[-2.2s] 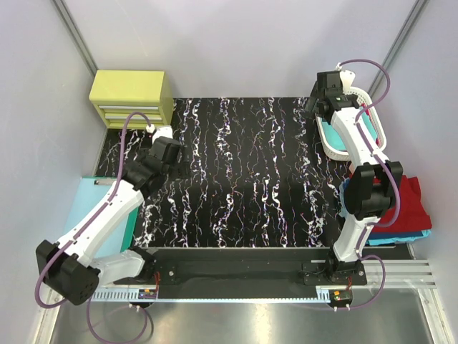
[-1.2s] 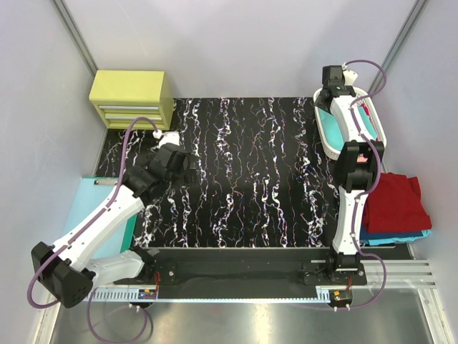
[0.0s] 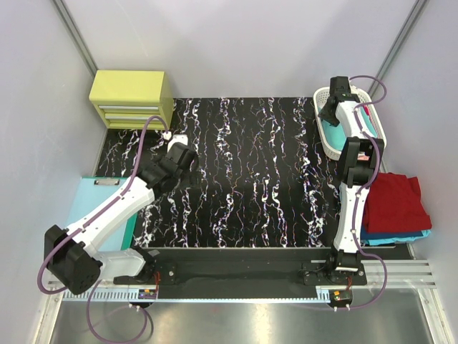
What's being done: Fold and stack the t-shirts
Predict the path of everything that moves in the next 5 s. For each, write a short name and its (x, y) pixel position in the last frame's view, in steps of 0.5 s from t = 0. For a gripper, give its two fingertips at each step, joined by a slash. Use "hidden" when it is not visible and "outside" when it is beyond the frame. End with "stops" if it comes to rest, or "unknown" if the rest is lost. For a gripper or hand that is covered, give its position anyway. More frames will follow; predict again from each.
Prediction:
turquoise t-shirt: (348, 130) (348, 130) (342, 121) (279, 137) (303, 198) (297, 208) (298, 209) (301, 211) (291, 206) (250, 182) (225, 147)
robot's left gripper: (169, 181)/(195, 181) (170, 181)/(196, 181) (176, 182)/(202, 184) (186, 185)/(212, 189) (194, 184)/(220, 188) (232, 185)/(256, 195) (264, 200)/(284, 217) (281, 204)/(296, 217) (271, 216)/(271, 216) (222, 159)/(222, 159) (165, 133)/(165, 133)
robot's right gripper: (323, 120)/(330, 124) (325, 122)/(325, 122) (321, 86)/(321, 86) (298, 89)/(298, 89) (296, 164)/(296, 164) (299, 175)/(299, 175) (299, 176)/(299, 176) (313, 178)/(313, 178) (304, 176)/(304, 176) (297, 153)/(297, 153) (294, 125)/(294, 125)

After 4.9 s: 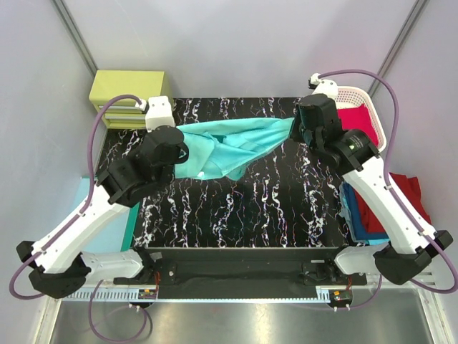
turquoise t-shirt: (225, 145) (226, 155) (222, 163) (217, 170) (220, 173) (234, 168) (239, 172) (242, 180) (239, 180) (235, 180) (230, 179)
robot's left gripper: (167, 133)/(167, 133) (143, 131)/(143, 131) (145, 134)/(145, 134) (165, 153)/(165, 153) (183, 137)/(183, 137) (241, 121)/(241, 121) (214, 121)/(238, 124) (198, 141)/(222, 143) (228, 182)/(246, 189) (244, 213)/(255, 221) (241, 223)/(252, 233)
robot's right gripper: (294, 124)/(294, 124) (317, 142)/(317, 142) (320, 141)/(320, 141) (296, 160)/(296, 160) (282, 159)/(282, 159) (242, 191)/(242, 191) (236, 193)/(242, 189) (260, 156)/(270, 154) (271, 147)/(280, 147) (271, 154)/(280, 153) (272, 159)/(280, 158)

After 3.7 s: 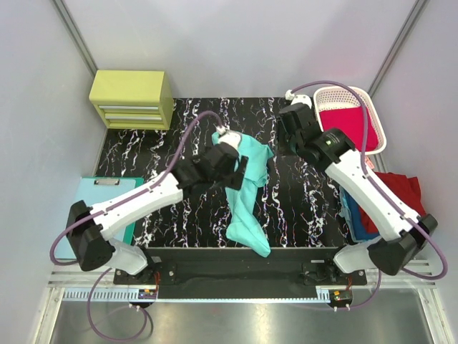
turquoise t-shirt: (242, 181) (237, 180) (233, 179) (228, 179) (224, 178) (219, 177) (215, 176) (210, 176) (206, 175) (201, 174) (197, 174)
robot's left gripper: (218, 171)/(239, 177) (238, 197)/(253, 205) (240, 217)/(252, 226) (240, 225)/(251, 235) (249, 218)/(262, 229) (253, 220)/(263, 230) (256, 219)/(258, 222) (253, 219)/(261, 227) (256, 227)/(259, 230) (238, 205)/(238, 205) (167, 166)/(167, 166)
robot's right gripper: (276, 145)/(286, 145) (270, 149)/(279, 149) (271, 156)/(280, 156) (272, 160)/(281, 159) (272, 161)/(281, 160) (272, 161)/(281, 160) (274, 161)/(279, 161) (273, 161)/(280, 161) (273, 163)/(281, 162) (274, 163)/(281, 163) (270, 164)/(277, 163)

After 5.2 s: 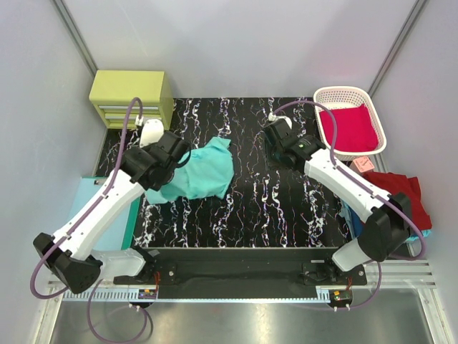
turquoise t-shirt: (195, 173) (194, 175) (193, 176) (193, 177) (192, 178) (191, 179) (191, 180) (190, 181) (190, 181) (209, 166) (238, 153)
robot's left gripper: (145, 165)/(145, 165) (153, 146)/(153, 146) (158, 152)/(158, 152) (160, 156)/(160, 156) (161, 157)/(161, 157) (162, 156)/(162, 156) (165, 157)/(165, 157) (166, 157)/(166, 157) (166, 158)/(166, 158) (166, 158)/(166, 158) (159, 136)/(159, 136)
robot's right gripper: (268, 165)/(275, 165) (244, 178)/(250, 178) (217, 215)/(224, 211) (205, 210)/(214, 207) (200, 204)/(209, 200) (207, 209)/(216, 205) (206, 206)/(216, 201) (210, 207)/(220, 203) (212, 212)/(219, 209) (224, 204)/(224, 204) (285, 96)/(285, 96)

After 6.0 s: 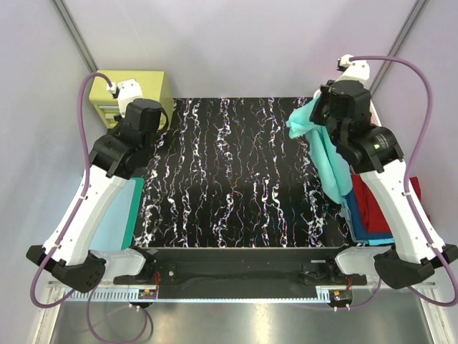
turquoise t-shirt: (329, 149) (297, 159) (264, 169) (238, 177) (240, 173) (235, 161) (233, 157) (233, 156) (233, 154) (231, 150) (231, 150)
robot's left gripper: (140, 127)/(140, 127) (160, 136)/(163, 135) (178, 149)/(197, 147) (200, 151)/(212, 150) (193, 156)/(199, 155) (178, 167)/(190, 165) (194, 177)/(208, 177) (216, 186)/(227, 188) (220, 175)/(230, 175) (219, 172)/(223, 172) (208, 168)/(224, 168)
robot's right gripper: (317, 102)/(317, 102) (242, 137)/(242, 137) (236, 137)/(236, 137) (235, 141)/(235, 141) (241, 134)/(241, 134) (226, 110)/(227, 110) (228, 119)/(251, 118) (244, 138)/(268, 136) (248, 143)/(272, 141) (249, 146)/(273, 144) (250, 149)/(274, 146)

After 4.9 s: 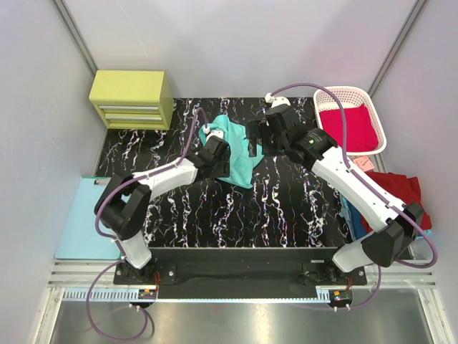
turquoise t-shirt: (231, 150) (231, 150) (231, 152) (216, 165) (198, 179) (181, 193) (181, 193) (182, 191) (186, 189) stops
robot's left gripper: (211, 171)/(226, 171) (210, 167)/(219, 167) (214, 168)/(214, 168) (180, 155)/(180, 155) (167, 158)/(167, 158) (168, 159)/(168, 159) (167, 161)/(167, 161) stops
robot's right gripper: (250, 148)/(274, 145) (250, 149)/(274, 146) (251, 152)/(275, 149) (244, 158)/(267, 155) (216, 203)/(234, 196) (208, 220)/(224, 213) (196, 212)/(211, 205) (201, 205)/(210, 201) (207, 200)/(207, 200) (212, 200)/(220, 197) (207, 196)/(221, 192)

